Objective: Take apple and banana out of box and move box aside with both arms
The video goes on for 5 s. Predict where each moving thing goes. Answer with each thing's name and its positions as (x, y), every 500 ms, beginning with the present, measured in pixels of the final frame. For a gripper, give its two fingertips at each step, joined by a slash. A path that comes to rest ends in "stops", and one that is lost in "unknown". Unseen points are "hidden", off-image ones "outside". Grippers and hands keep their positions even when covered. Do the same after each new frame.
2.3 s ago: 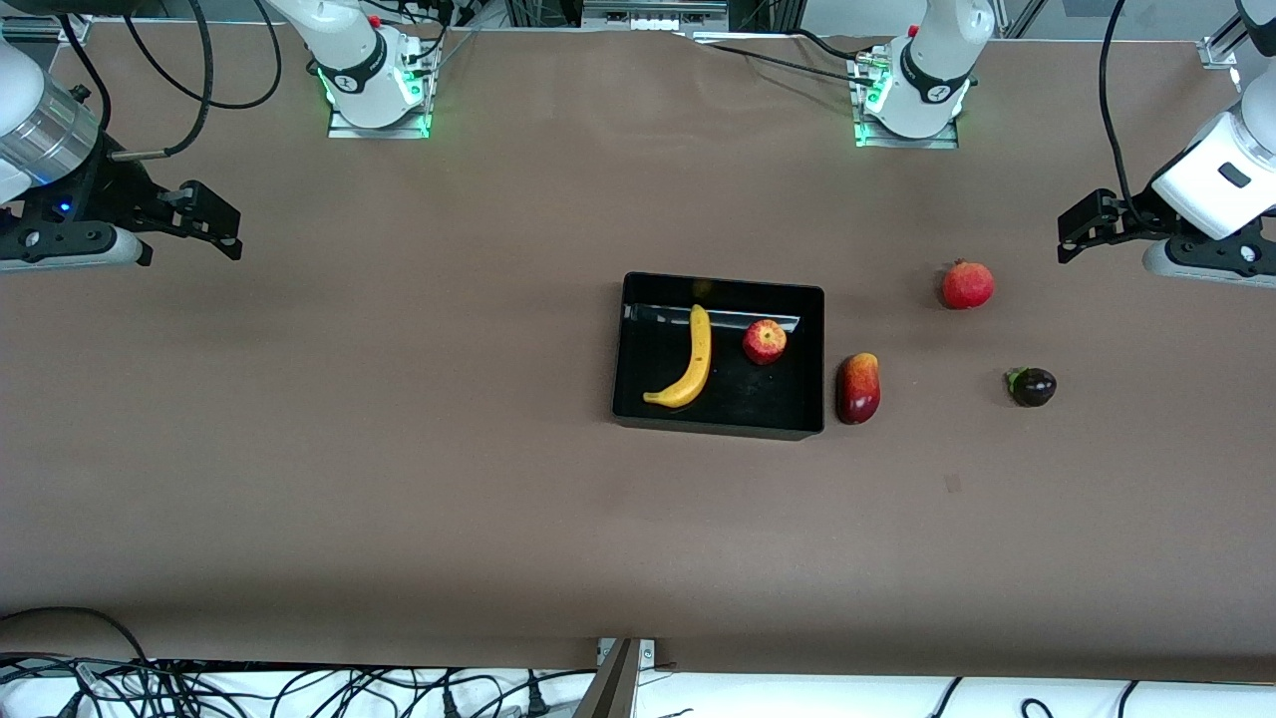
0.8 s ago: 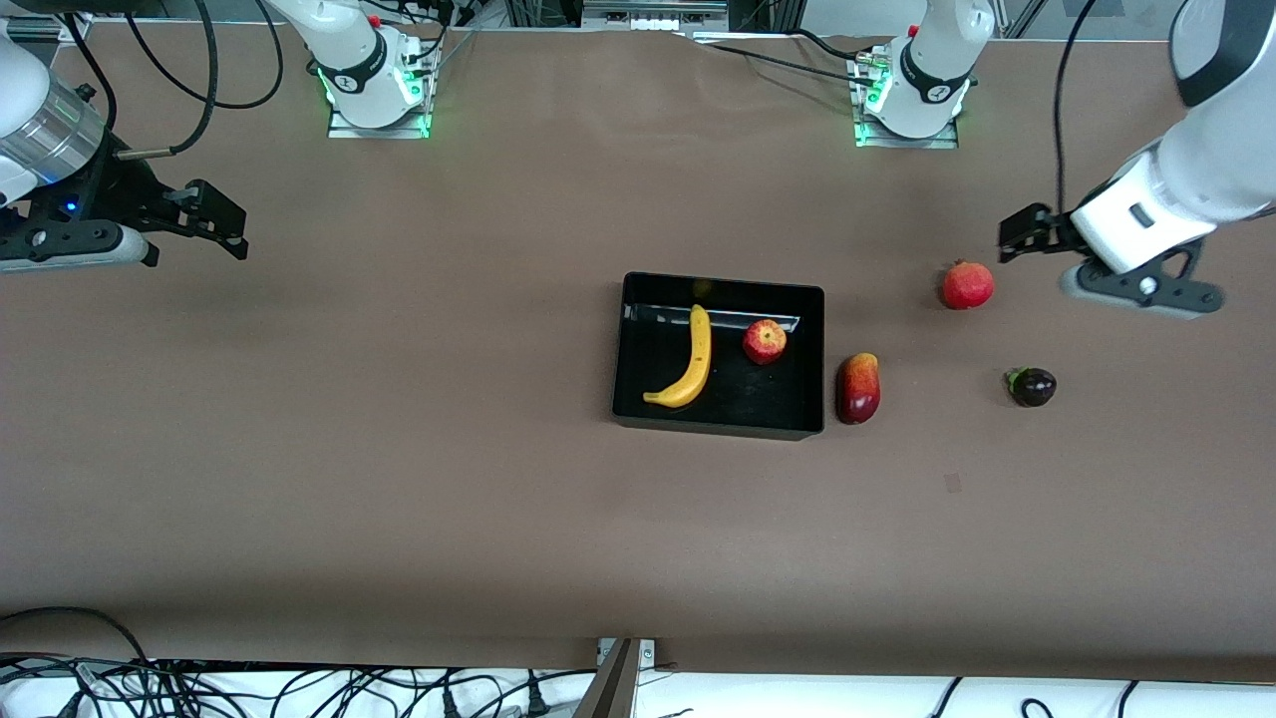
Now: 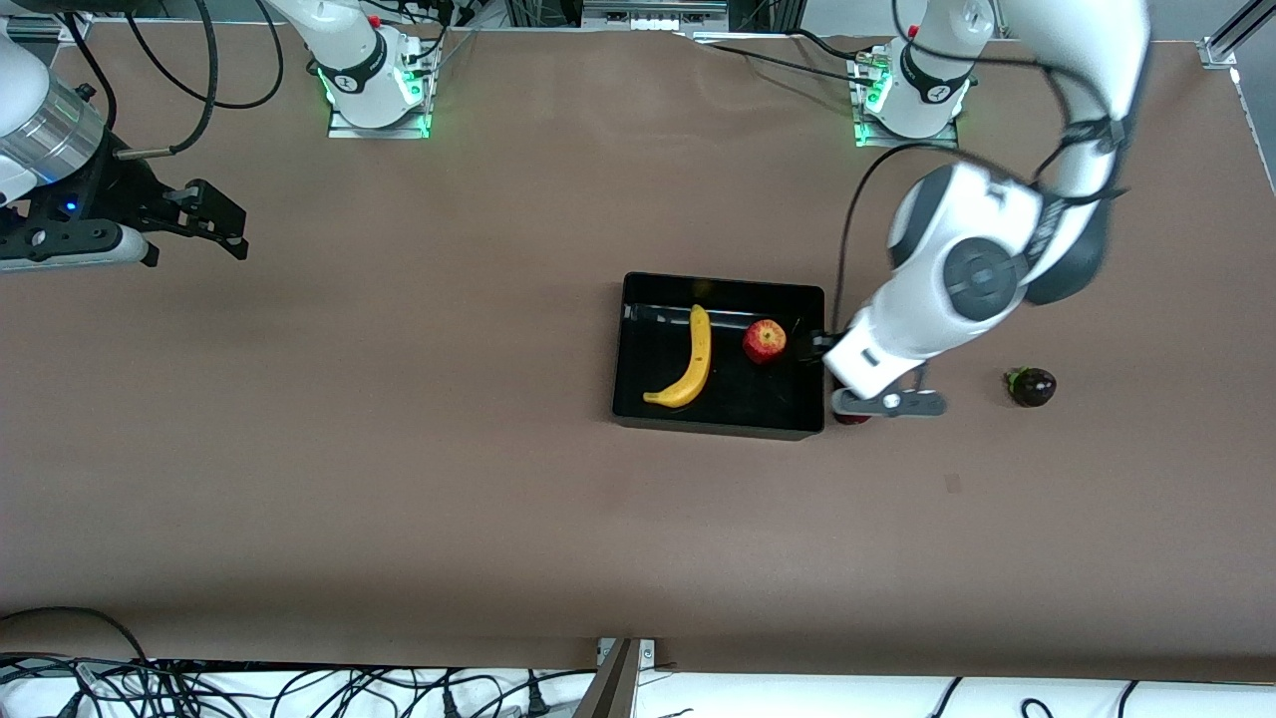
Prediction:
small red apple: (764, 341) (764, 341) (764, 341) (764, 341) hidden (907, 325) stops
robot's left gripper: (810, 358)/(871, 361) (729, 336)/(783, 345) (745, 337)/(797, 345) (749, 339)/(789, 344) (757, 336)/(800, 339) (879, 325)/(925, 329) (882, 324)/(921, 331) (891, 319)/(946, 328) (795, 327)/(855, 344) (704, 351)/(756, 362) (685, 349)/(734, 359)

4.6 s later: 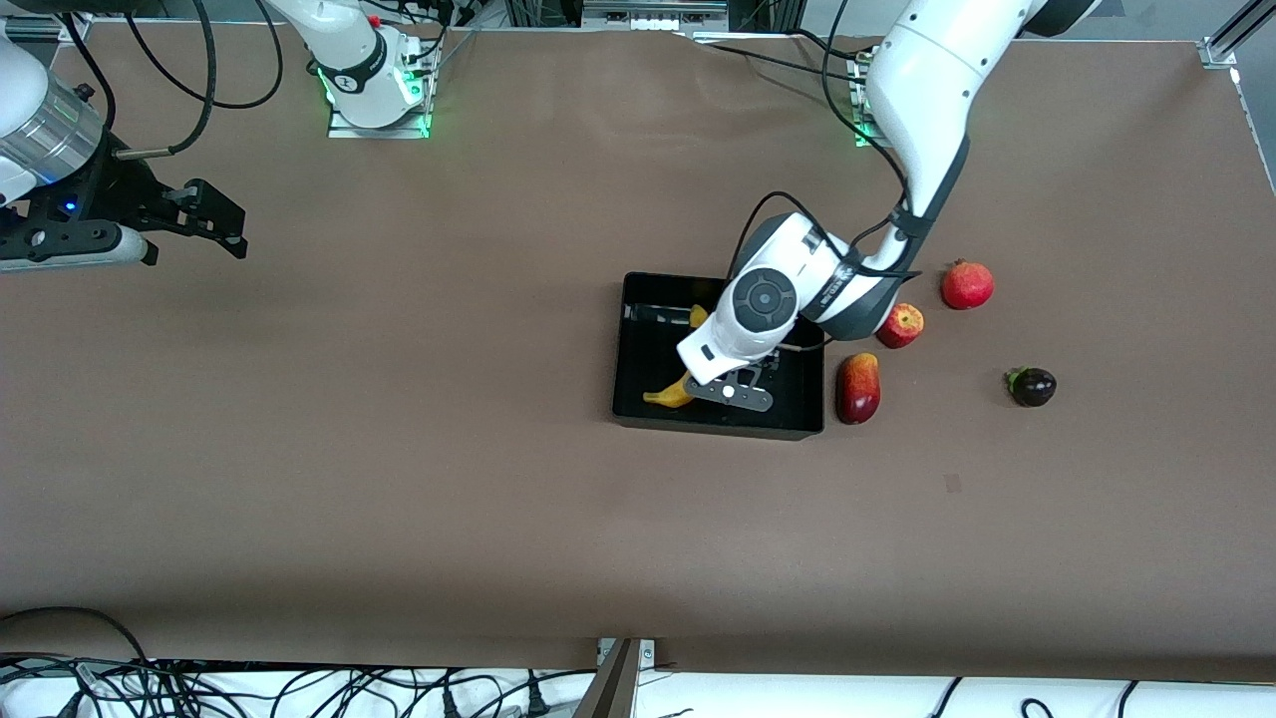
yellow banana: (690, 363) (690, 363) (698, 363) (769, 361) (912, 380) (982, 405) (970, 408) stops
black plastic box: (718, 355) (718, 355) (718, 355) (718, 355) (718, 355) (718, 355) (718, 355) (718, 355) (718, 355) (686, 363) (600, 367)
robot's left gripper: (699, 352)/(751, 363) (689, 351)/(733, 359) (702, 356)/(720, 360) (759, 339)/(781, 341) (914, 366)/(936, 364) (978, 391)/(999, 389) (957, 399)/(984, 399) (1001, 384)/(1065, 384) (1009, 332)/(1082, 337) (1060, 295)/(1137, 292) (1052, 278)/(1129, 276)
robot's right gripper: (159, 258)/(240, 252) (159, 258)/(240, 252) (159, 258)/(240, 252) (159, 258)/(241, 252) (176, 267)/(255, 259) (262, 299)/(332, 286) (430, 311)/(495, 305) (577, 328)/(631, 333) (608, 336)/(640, 341) (607, 350)/(610, 351) (496, 360)/(499, 360)

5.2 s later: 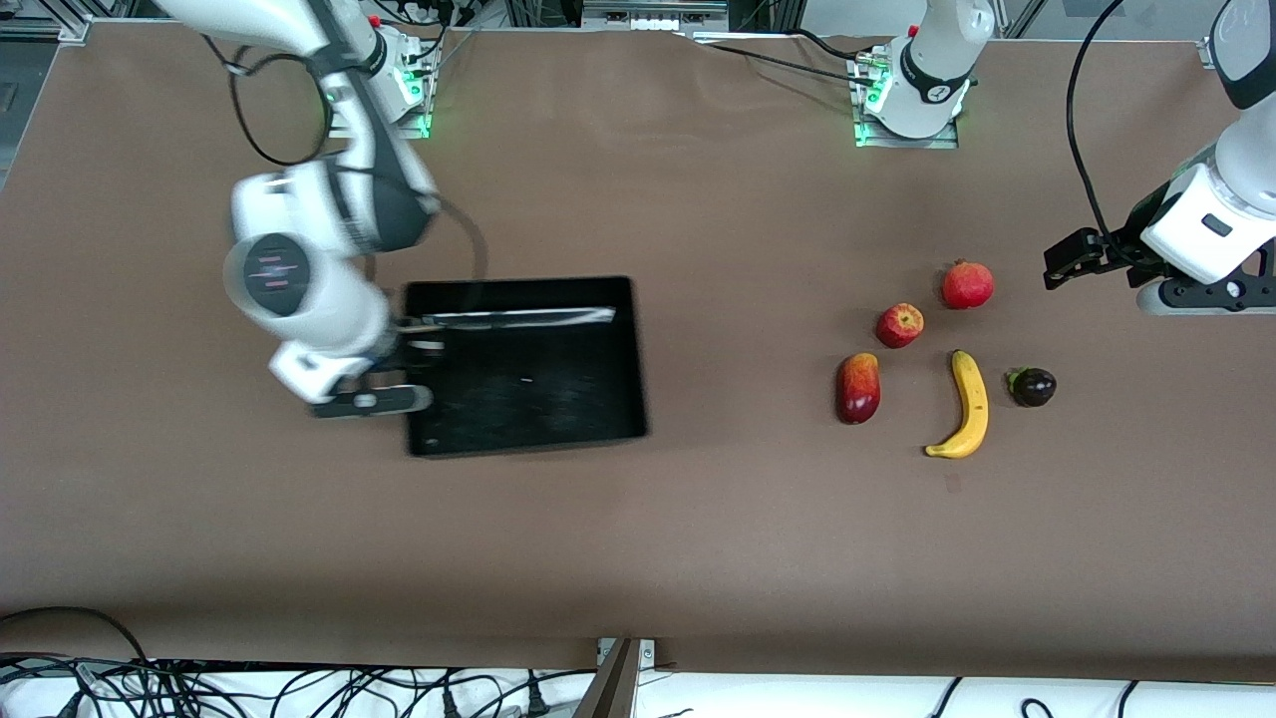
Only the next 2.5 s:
black plastic box: (524, 365) (391, 365) (378, 353) stops
robot's right gripper: (412, 367)/(415, 366) (289, 365)/(292, 364) (287, 352)/(290, 352) (281, 357)/(301, 356) (241, 367)/(298, 358) (168, 291)/(240, 278)

